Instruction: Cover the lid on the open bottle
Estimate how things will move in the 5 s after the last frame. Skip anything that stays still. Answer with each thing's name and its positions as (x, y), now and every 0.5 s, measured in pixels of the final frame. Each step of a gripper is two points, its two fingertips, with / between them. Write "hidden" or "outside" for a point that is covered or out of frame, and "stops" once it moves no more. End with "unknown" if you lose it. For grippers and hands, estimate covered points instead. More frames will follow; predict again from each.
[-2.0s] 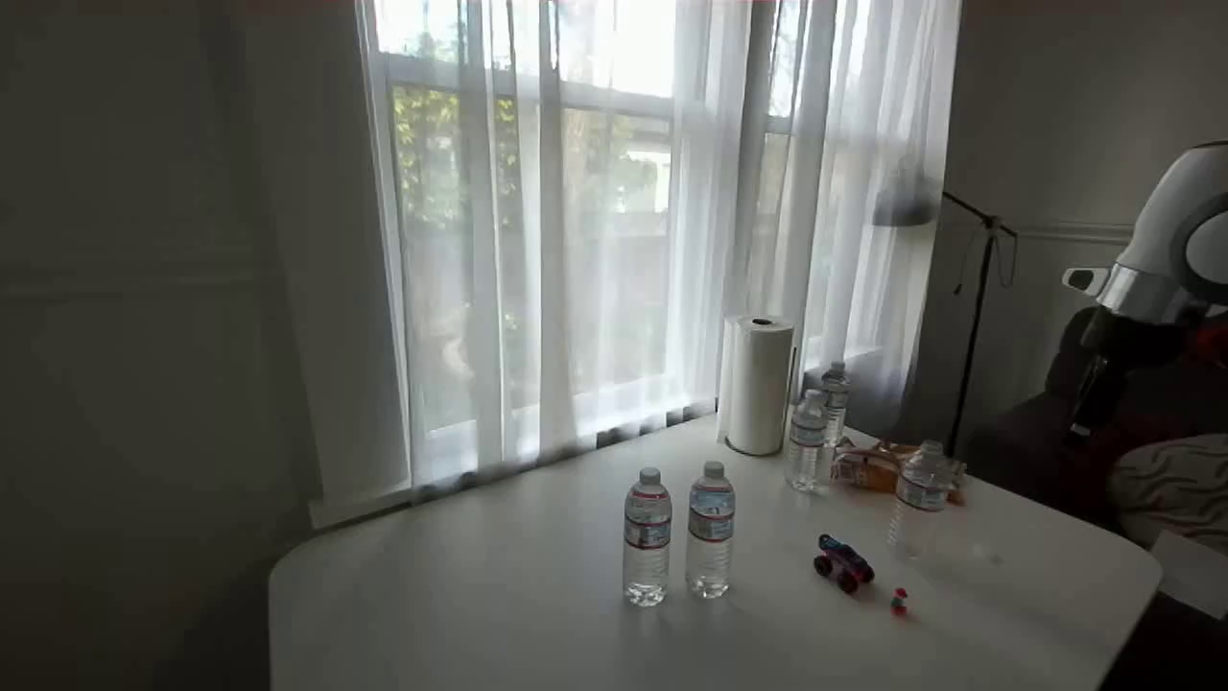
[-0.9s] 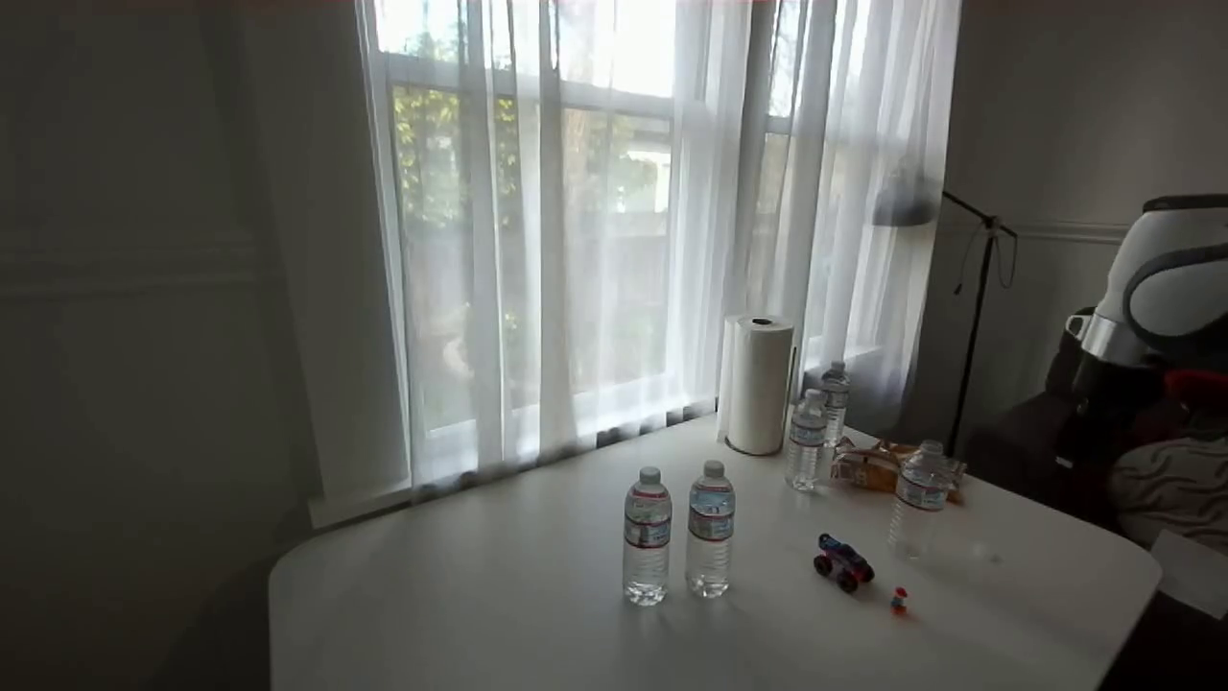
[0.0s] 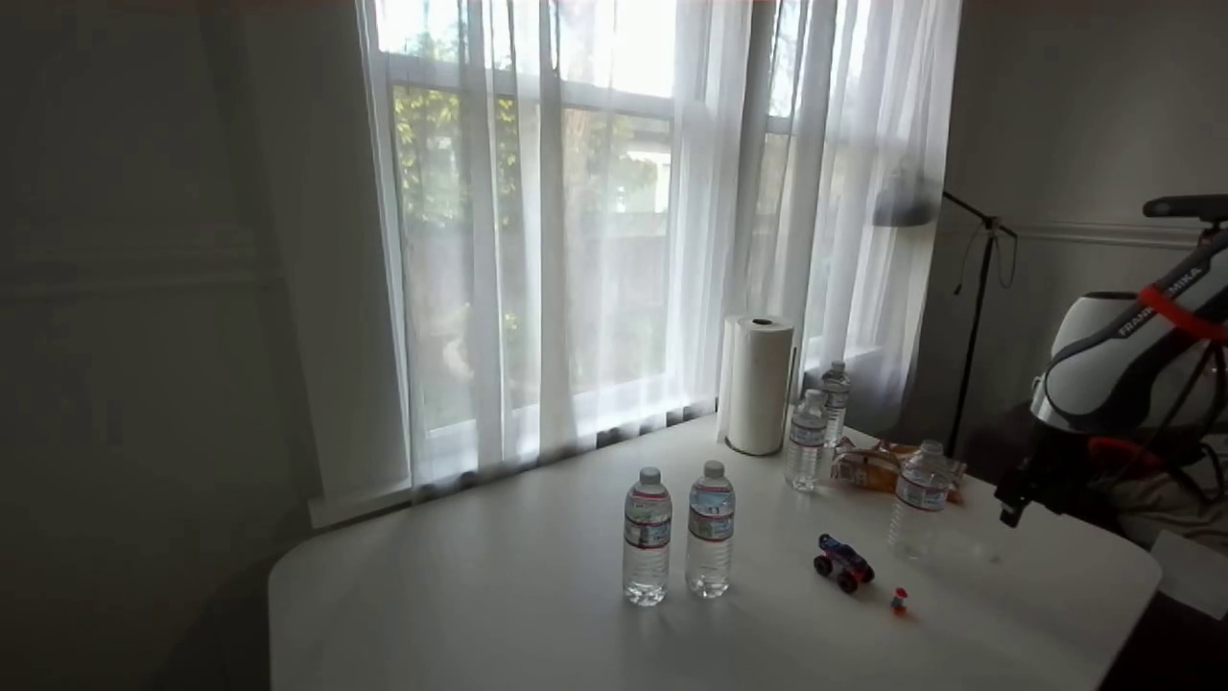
gripper: (1053, 510)/(1011, 522) (1033, 526)/(999, 542) (1034, 529)/(1000, 545) (1022, 528)/(993, 548) (1000, 535)/(974, 556) (986, 545)/(971, 558) (985, 542)/(974, 552) (994, 537)/(974, 555) (993, 543)/(980, 556) (993, 545)/(983, 554) (998, 544)/(990, 553)

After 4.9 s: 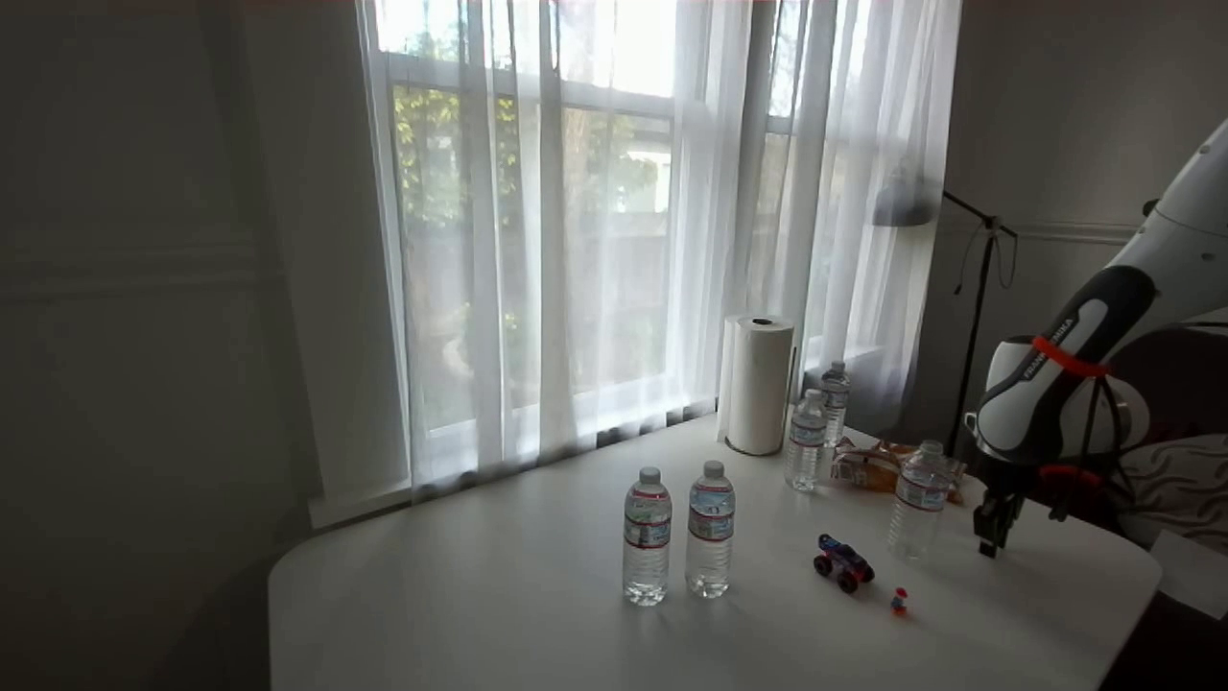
white bottle cap: (986, 549) (986, 537) (986, 526) (985, 510) (985, 494) (981, 477) (976, 455) (972, 442) (971, 440) (964, 436) (957, 430)
gripper: (997, 544)/(988, 554) (998, 539)/(991, 546) (995, 524)/(988, 532) (993, 509)/(986, 517) (992, 494)/(986, 502) (989, 478)/(983, 485) (983, 455)/(977, 462) (978, 440)/(973, 447) (979, 441)/(973, 448) (973, 438)/(968, 445) (962, 433)/(958, 440)

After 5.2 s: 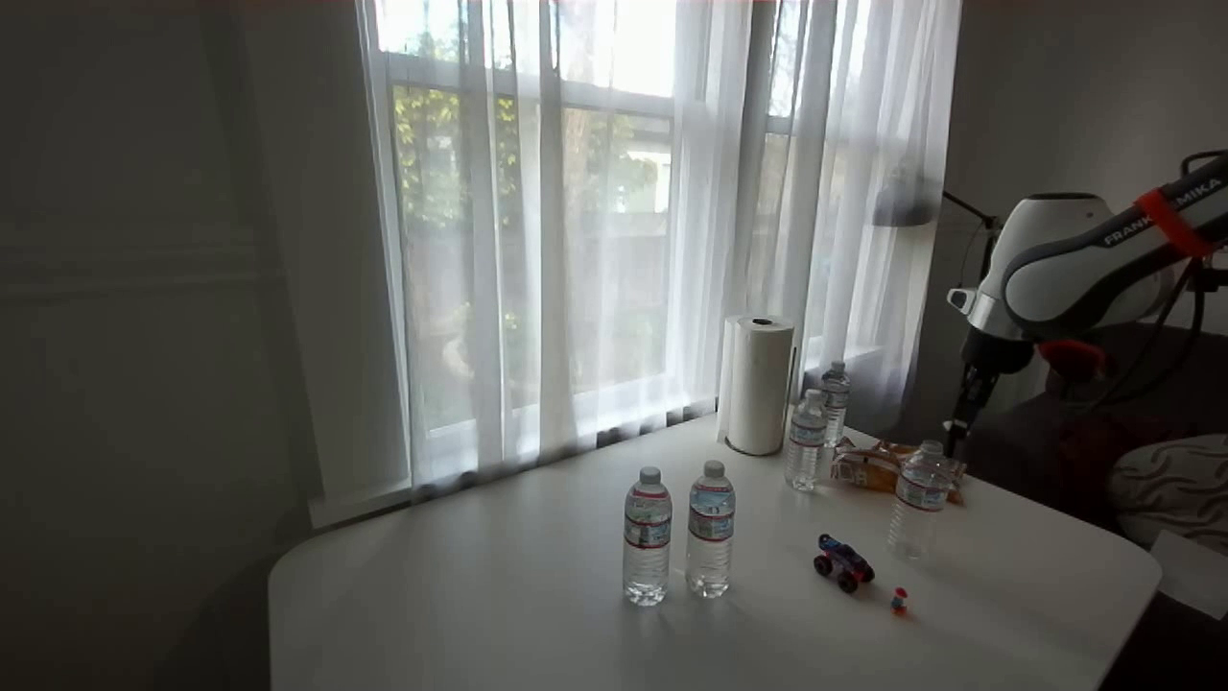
gripper: (961, 429)/(957, 436) (961, 424)/(958, 431) (948, 427)/(945, 435) (939, 433)/(937, 440) stops

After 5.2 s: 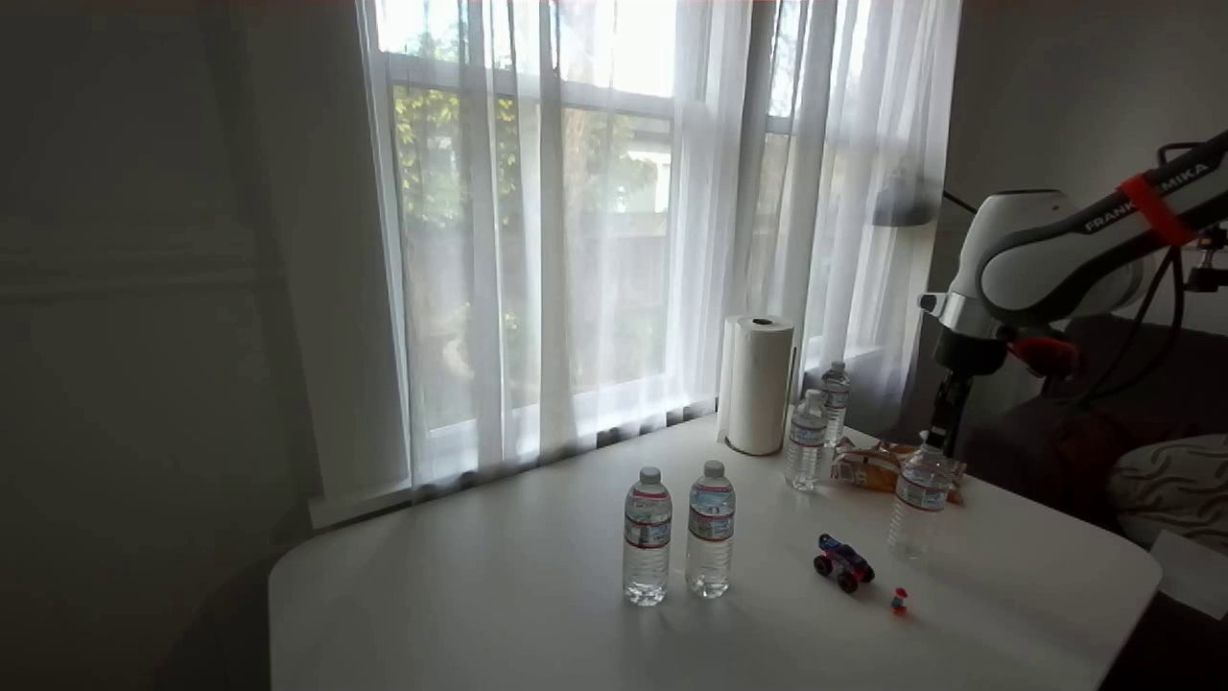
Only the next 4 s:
gripper: (937, 437)/(934, 445) (939, 438)/(937, 447) (941, 439)/(938, 447) (941, 439)/(938, 447) (941, 438)/(938, 448) (944, 429)/(938, 449) (946, 423)/(938, 448) (954, 395)/(947, 417) (983, 339)/(974, 357)

